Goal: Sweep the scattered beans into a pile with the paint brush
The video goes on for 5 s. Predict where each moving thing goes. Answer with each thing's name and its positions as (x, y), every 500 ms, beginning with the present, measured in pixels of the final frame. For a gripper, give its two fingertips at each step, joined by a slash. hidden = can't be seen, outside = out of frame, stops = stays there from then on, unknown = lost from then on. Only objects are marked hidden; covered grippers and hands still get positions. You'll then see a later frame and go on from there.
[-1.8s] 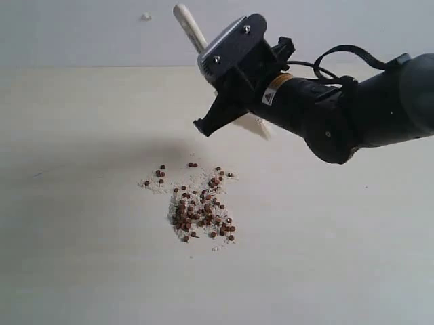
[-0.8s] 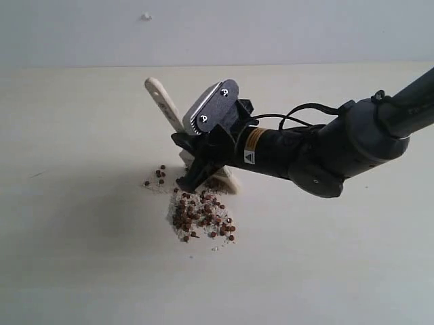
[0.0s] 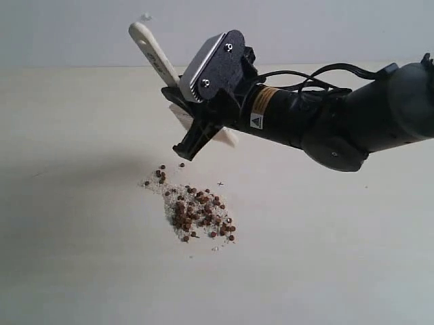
white paint brush: (184, 91) (202, 88) (180, 123) (186, 139) (184, 133) (183, 125) (181, 113) (161, 126) (134, 145) stops
robot's right gripper: (162, 93)/(169, 84) (182, 87)/(187, 79) (146, 127)/(148, 119) (165, 136)/(165, 129) (167, 109)/(168, 100) (165, 140)/(166, 132) (161, 117)/(162, 109) (158, 125)/(157, 115) (119, 148)/(115, 138) (120, 160)/(117, 151) (117, 156)/(116, 148)

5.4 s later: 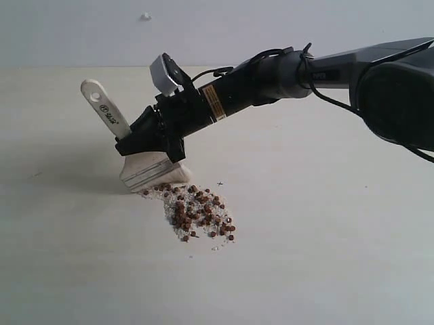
white paint brush: (137, 144) (142, 136) (133, 81) (122, 24) (153, 77) (155, 104) (120, 132) (126, 143) (153, 142) (121, 127) (124, 128)
robot's right gripper: (117, 152)/(117, 146) (119, 137)/(120, 132) (107, 78)/(109, 73) (90, 7)/(97, 8) (143, 70)/(152, 70) (139, 100)/(151, 98) (110, 126)/(122, 127) (118, 139)/(129, 139) (151, 137)/(161, 137) (115, 118)/(126, 118) (134, 125)/(144, 126)

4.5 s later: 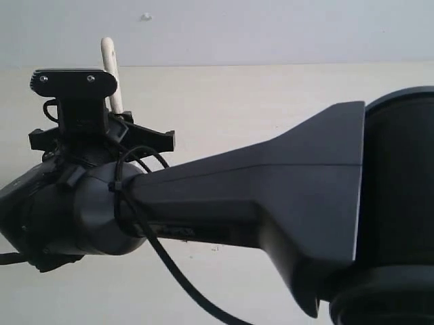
white paint brush: (121, 127) (124, 128) (127, 128) (108, 140) (133, 147) (92, 152) (111, 162) (123, 167) (156, 157) (184, 146) (256, 129)
robot's right gripper: (115, 118)/(126, 118) (134, 125)/(144, 126) (154, 124)/(164, 125) (99, 138)/(111, 137) (137, 139)/(148, 137) (62, 139)/(74, 134) (110, 156)/(122, 152) (115, 169)/(127, 164) (132, 156)/(144, 152) (68, 117)/(82, 107) (190, 123)/(201, 101)

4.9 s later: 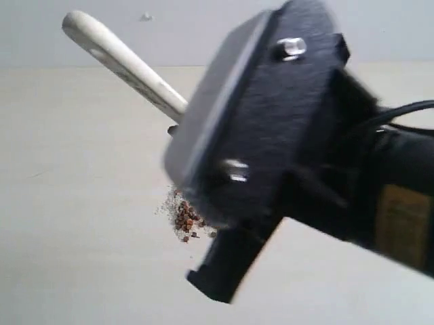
white paint brush: (237, 159) (332, 10) (315, 71) (298, 41) (258, 133) (217, 218) (203, 200) (193, 179) (184, 165) (139, 211) (142, 219)
robot's right gripper: (174, 130)/(185, 112) (290, 11)/outside (264, 53)/(277, 39) (258, 35)/(267, 25) (230, 141)/(230, 132) (196, 246)/(194, 235) (179, 206)/(177, 197) (176, 190)/(174, 182) (165, 155)/(165, 149) (114, 223)/(114, 215) (114, 224)/(114, 216)

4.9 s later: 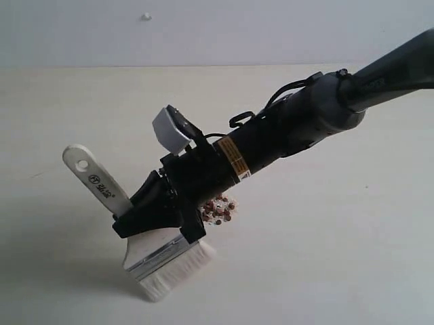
white paint brush: (141, 227) (144, 189) (142, 161) (243, 123) (284, 145) (255, 158) (219, 146) (194, 127) (198, 139) (202, 150) (203, 135)
robot's right gripper: (115, 233)/(115, 225) (119, 188)/(123, 181) (115, 167)/(120, 161) (184, 103)/(193, 100) (284, 134)/(296, 132) (243, 147)/(254, 146) (199, 142)/(210, 141) (186, 118)/(197, 114) (213, 123)/(223, 119) (197, 142)/(206, 138) (187, 140)/(197, 136)

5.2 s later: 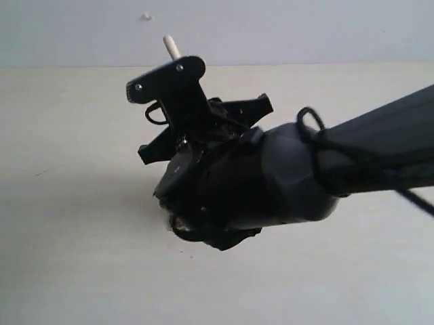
white paint brush: (202, 122) (263, 81) (299, 128) (280, 169) (276, 185) (273, 195) stops
robot's right gripper: (195, 112)/(205, 108) (261, 64)/(273, 57) (275, 112)/(285, 112) (259, 156)/(268, 158) (257, 162)/(270, 165) (275, 116)/(285, 115) (321, 111)/(321, 111) (375, 140)/(375, 140) (377, 142)/(377, 142) outside outside

